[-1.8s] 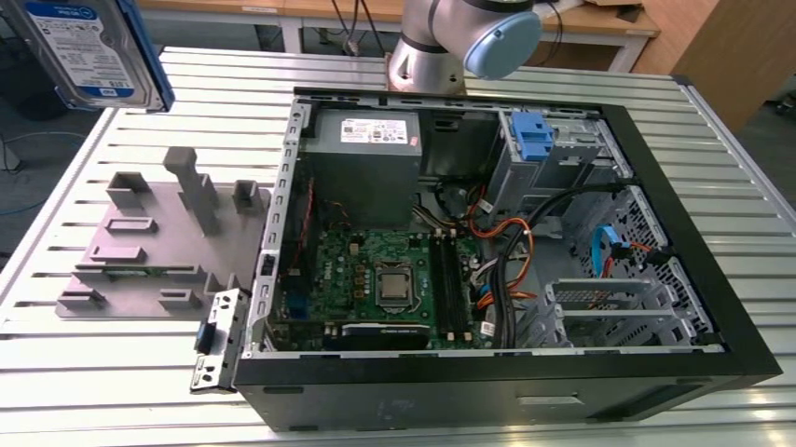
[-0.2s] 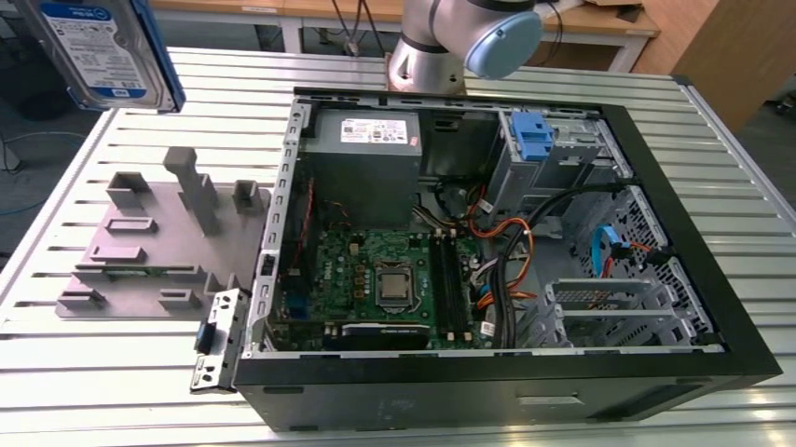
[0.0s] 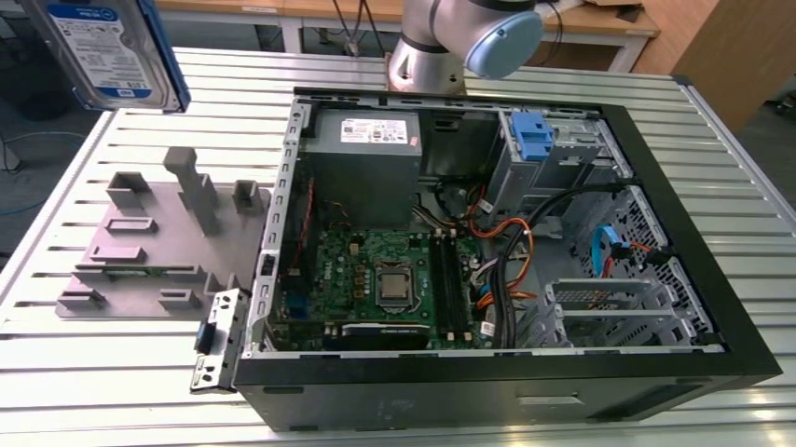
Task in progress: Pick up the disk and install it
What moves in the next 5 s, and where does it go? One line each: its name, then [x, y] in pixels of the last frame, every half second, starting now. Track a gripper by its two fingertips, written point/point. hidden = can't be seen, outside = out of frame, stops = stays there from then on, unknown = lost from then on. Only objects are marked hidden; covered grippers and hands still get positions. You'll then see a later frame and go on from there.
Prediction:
hard disk in blue caddy: [102, 41] [118, 42] [135, 43] [152, 44] [167, 45] [175, 46] [176, 44] [175, 41] [174, 37] [172, 33] [177, 31]
gripper: outside/[85, 4] outside/[104, 5] outside/[122, 6] outside/[142, 7] outside/[158, 8] outside/[170, 9] outside/[171, 9] outside/[169, 4] outside outside outside

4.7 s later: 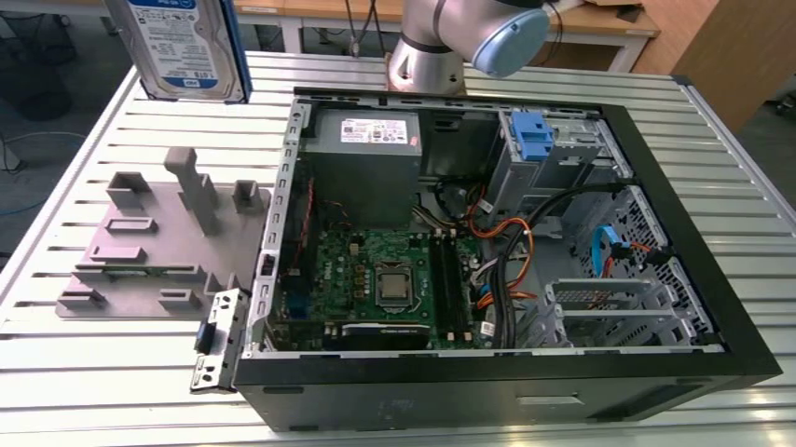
hard disk in blue caddy: [172, 31] [181, 31] [191, 32] [201, 32] [213, 33] [228, 34] [244, 35] [262, 36] [280, 37] [298, 38] [317, 39]
gripper: outside outside outside outside outside outside outside outside outside outside/[301, 1] outside/[321, 3]

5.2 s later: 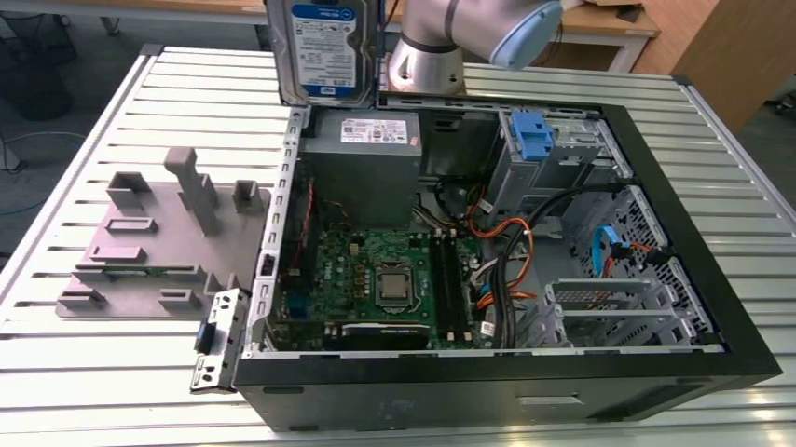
hard disk in blue caddy: [325, 40] [346, 41] [366, 43] [386, 43] [406, 45] [425, 47] [445, 49] [459, 50] [464, 51] [469, 52] [473, 54]
gripper: outside/[329, 3] outside/[350, 5] outside/[372, 8] outside/[393, 10] outside/[414, 12] [433, 0]/[435, 14] [453, 3]/[456, 16] [469, 4]/[472, 18] [477, 5]/[480, 19] [481, 7]/[484, 20] [482, 10]/[486, 24]

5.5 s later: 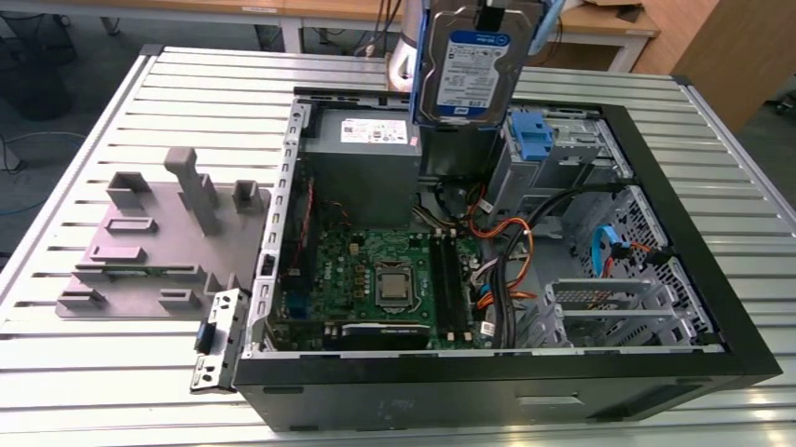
hard disk in blue caddy: [475, 58] [477, 64] [479, 69] [481, 73] [481, 76] stops
gripper: [484, 15]/[487, 29] [486, 21]/[489, 35] [487, 26]/[491, 41] [489, 31]/[493, 46] [490, 32]/[494, 48] [490, 33]/[494, 48] stops

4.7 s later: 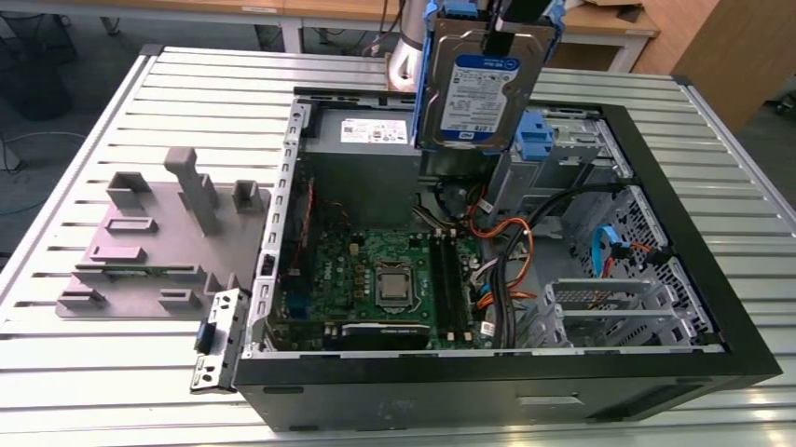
hard disk in blue caddy: [483, 81] [484, 82] [484, 84] [485, 87] [486, 89] [487, 92] [487, 94] [488, 97] [488, 99] stops
gripper: [491, 37]/[495, 53] [492, 39]/[496, 55] [493, 41]/[497, 57] [494, 43]/[498, 60] [495, 46]/[499, 63] [496, 49]/[500, 66] [497, 52]/[501, 69] [498, 55]/[502, 72] stops

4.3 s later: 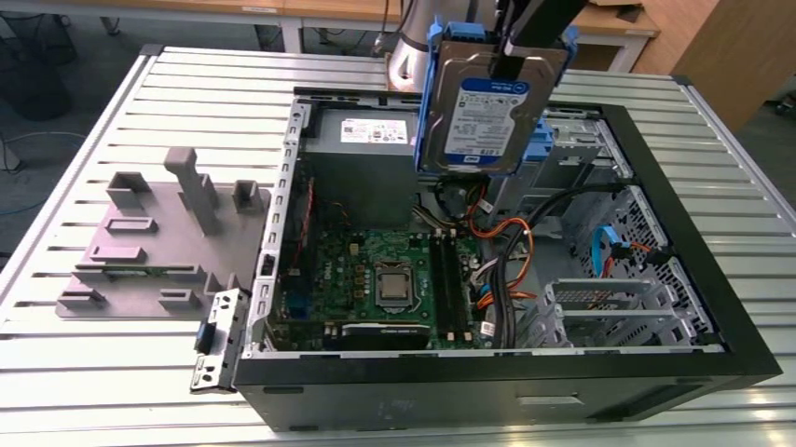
hard disk in blue caddy: [489, 101] [490, 103] [491, 105] [491, 107] [492, 110] [493, 113] [494, 117] [496, 121] [497, 124] [498, 128] [498, 132]
gripper: [499, 59]/[504, 76] [499, 59]/[504, 77] [499, 59]/[504, 77] [500, 61]/[504, 79] [501, 65]/[505, 83] [502, 69]/[507, 88] [504, 74]/[509, 93] [505, 78]/[510, 97] [506, 82]/[511, 101] [507, 85]/[512, 105] [508, 89]/[513, 109]

